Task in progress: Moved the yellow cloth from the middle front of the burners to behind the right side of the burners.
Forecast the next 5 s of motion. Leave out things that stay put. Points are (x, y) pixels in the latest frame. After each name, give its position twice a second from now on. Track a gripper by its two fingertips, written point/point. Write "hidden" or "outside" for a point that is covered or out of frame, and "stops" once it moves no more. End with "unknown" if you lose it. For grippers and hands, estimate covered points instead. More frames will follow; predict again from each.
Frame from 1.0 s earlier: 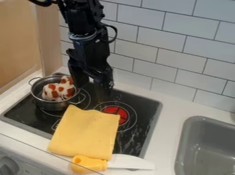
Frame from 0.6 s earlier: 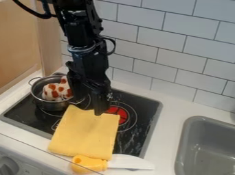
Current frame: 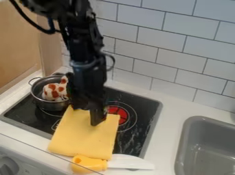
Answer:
yellow cloth: (86, 133) (86, 133) (88, 132) (105, 124) (128, 115) (135, 109) stops
black robot gripper: (78, 109)/(97, 125) (78, 120)/(96, 138) (81, 120)/(98, 137) (98, 113)/(115, 129) (121, 104)/(138, 118) (129, 98)/(146, 112) (129, 98)/(146, 112) (132, 89)/(149, 102) (135, 72)/(153, 85) (134, 66)/(152, 79) (134, 66)/(152, 79)

